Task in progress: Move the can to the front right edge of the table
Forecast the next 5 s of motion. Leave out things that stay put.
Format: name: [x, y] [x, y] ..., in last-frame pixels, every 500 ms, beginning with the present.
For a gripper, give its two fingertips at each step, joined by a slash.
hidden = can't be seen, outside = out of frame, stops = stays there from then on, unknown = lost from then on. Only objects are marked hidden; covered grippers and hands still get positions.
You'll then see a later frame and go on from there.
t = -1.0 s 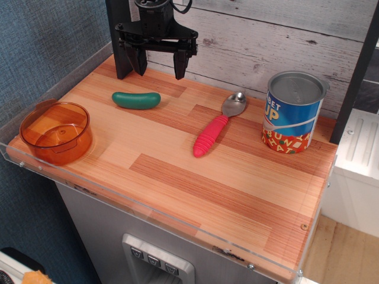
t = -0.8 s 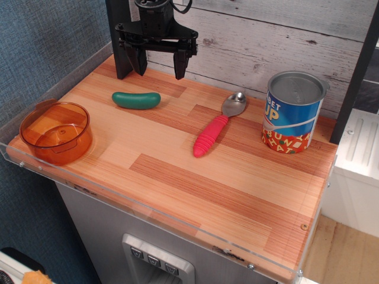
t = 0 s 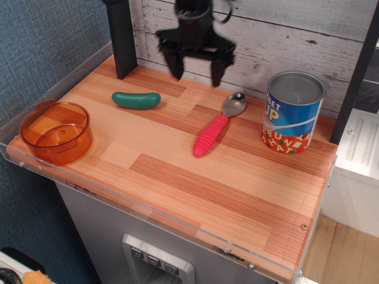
blue alphabet soup can: [293, 112] [293, 112] [293, 112] [293, 112] [293, 112] [280, 120] [265, 132] [256, 156] [236, 174] [229, 181] [226, 183]
black robot gripper: [178, 80]/[216, 86] [226, 63]/[268, 70] [273, 55]/[319, 60] [285, 66]/[329, 72] [283, 81]/[325, 90] [271, 94]/[313, 104] [256, 107]/[300, 120] [248, 128]/[292, 146] [228, 144]/[272, 163] [225, 145]/[269, 165] [229, 139]/[272, 158]

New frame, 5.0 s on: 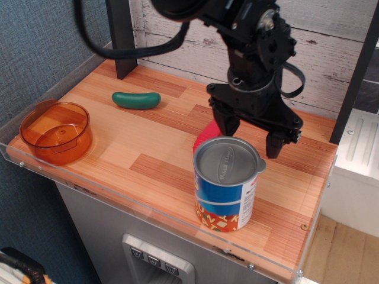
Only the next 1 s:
black robot gripper: [229, 139]/[272, 158] [240, 122]/[282, 139] [255, 108]/[298, 125]

